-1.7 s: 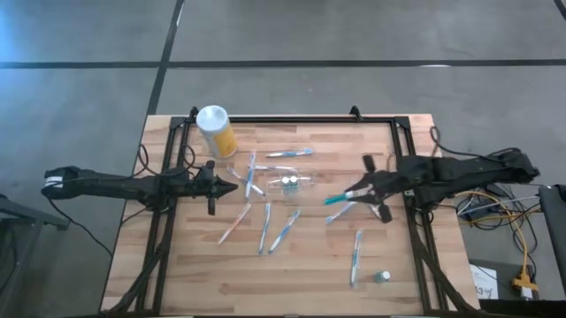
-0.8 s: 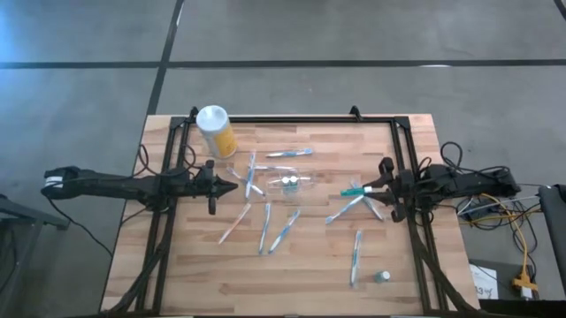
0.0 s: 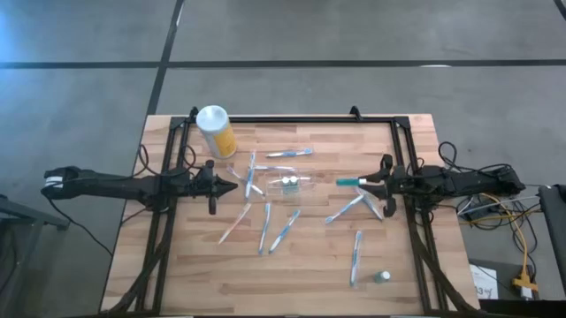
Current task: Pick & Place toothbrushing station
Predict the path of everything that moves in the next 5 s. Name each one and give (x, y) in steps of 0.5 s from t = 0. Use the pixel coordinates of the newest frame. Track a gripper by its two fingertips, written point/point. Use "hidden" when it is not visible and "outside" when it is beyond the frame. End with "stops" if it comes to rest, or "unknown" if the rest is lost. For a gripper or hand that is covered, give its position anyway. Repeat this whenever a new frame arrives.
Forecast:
small teal mouthwash bottle: (351, 182) (331, 167) (312, 159) (292, 161) (288, 167) (287, 174) stops
robot's right gripper: (358, 184)/(358, 180) (342, 170)/(343, 165) (308, 155)/(308, 149) (290, 163)/(290, 158) (289, 168)/(289, 163) (287, 171)/(287, 167) (287, 174)/(287, 170) (285, 175)/(285, 170) (284, 177)/(285, 169) (290, 167)/(290, 157) (354, 161)/(351, 150)

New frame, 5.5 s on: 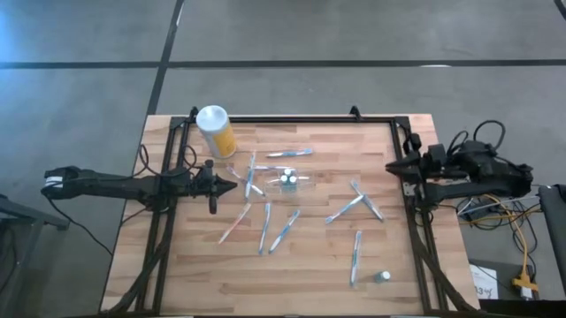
robot's right gripper: (385, 169)/(384, 167) (369, 184)/(369, 184) (362, 196)/(362, 195) (363, 220)/(363, 220) (378, 249)/(379, 248) (380, 280)/(389, 269) (380, 284)/(394, 271) (380, 284)/(393, 271) (379, 286)/(390, 275) (380, 284)/(389, 274) (385, 279)/(388, 275)

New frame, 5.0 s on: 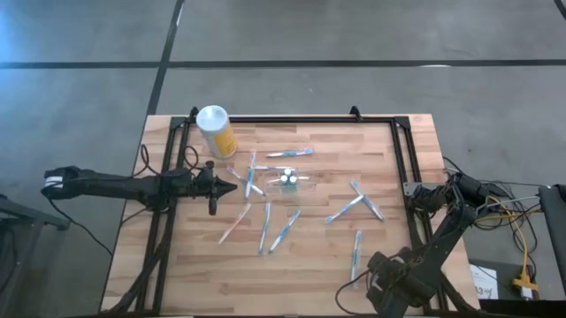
small teal mouthwash bottle: hidden hidden hidden (354, 208) (355, 206) (353, 198) (339, 170) (290, 192) (280, 226) (275, 242) (275, 242)
blue and white toothbrush: (264, 228) (264, 228) (264, 228) (264, 228) (264, 228) (264, 228) (264, 228) (263, 228) (256, 228) stops
blue and white toothbrush: (285, 231) (285, 231) (285, 231) (285, 231) (285, 231) (285, 231) (285, 231) (285, 232) (285, 240) stops
robot's right gripper: (385, 280)/(388, 275) (374, 270)/(376, 265) (357, 217)/(358, 212) (363, 210)/(362, 205) (364, 210)/(363, 205) (363, 201)/(363, 197) (349, 173)/(351, 169) (309, 168)/(309, 167) (304, 162)/(304, 162) (308, 184)/(308, 184) (292, 233)/(291, 230)

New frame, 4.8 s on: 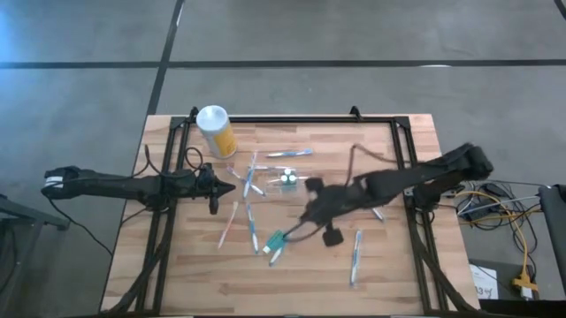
small teal mouthwash bottle: (275, 242) (275, 242) hidden hidden hidden hidden hidden hidden (272, 239) (268, 238) (266, 236)
robot's right gripper: (300, 218)/(300, 218) (276, 250)/(271, 239) (276, 251)/(268, 239) (277, 244)/(271, 233) (277, 244)/(273, 237) (273, 240)/(272, 237) (274, 239)/(274, 239) (274, 243)/(270, 238) (275, 241)/(266, 232) (271, 238)/(268, 234) (268, 235)/(267, 233)

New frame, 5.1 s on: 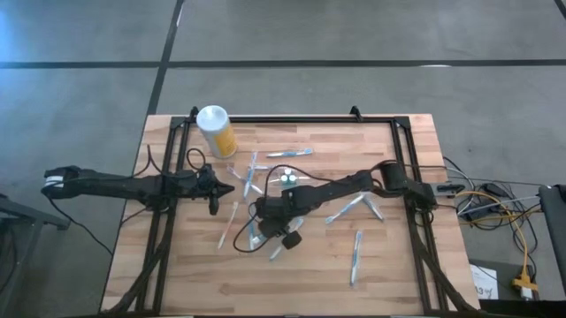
small teal mouthwash bottle: (265, 235) (264, 232) (294, 213) (319, 220) (328, 225) hidden hidden hidden hidden (307, 218) (303, 214)
blue and white toothbrush: (286, 240) (286, 240) (286, 240) (274, 242) (269, 242) stops
robot's left gripper: (234, 188)/(234, 188) (234, 189)/(234, 189) (238, 187)/(238, 187) (242, 187)/(242, 187) (242, 191)/(242, 191) stops
robot's right gripper: (268, 234)/(266, 232) (268, 232)/(266, 229) (302, 204)/(302, 203) (300, 213)/(300, 213) (317, 216)/(317, 216) (322, 222)/(328, 212) (321, 223)/(331, 213) (325, 227)/(331, 218) (326, 225)/(328, 222) (316, 223)/(317, 220) (294, 222)/(294, 218)

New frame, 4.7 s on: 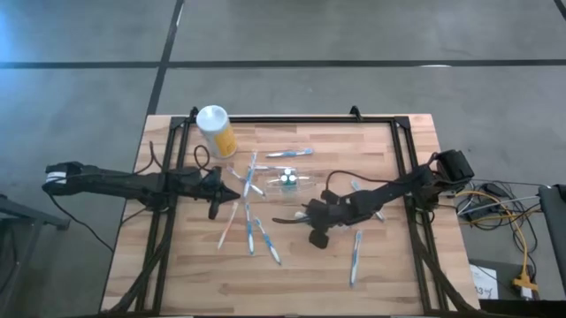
small teal mouthwash bottle: (307, 218) (301, 211) (295, 205) (291, 201) (291, 200) (291, 200) (291, 200) (291, 198) (290, 193) (289, 189) (282, 163)
robot's left gripper: (240, 196)/(240, 196) (246, 196)/(246, 196) (263, 183)/(262, 193) (286, 186)/(281, 200) (288, 190)/(283, 203) (291, 192)/(288, 201) (291, 193)/(288, 199) (290, 193)/(288, 199) (289, 193)/(286, 199) (285, 183)/(282, 189) (279, 156)/(278, 162)
robot's right gripper: (307, 223)/(308, 220) (289, 214)/(290, 210) (289, 201)/(291, 197) (290, 203)/(291, 199) (290, 200)/(290, 197) (290, 200)/(291, 196) (290, 200)/(291, 196) (290, 200)/(291, 196) (288, 203)/(292, 192) (291, 202)/(298, 185) (309, 218)/(312, 204)

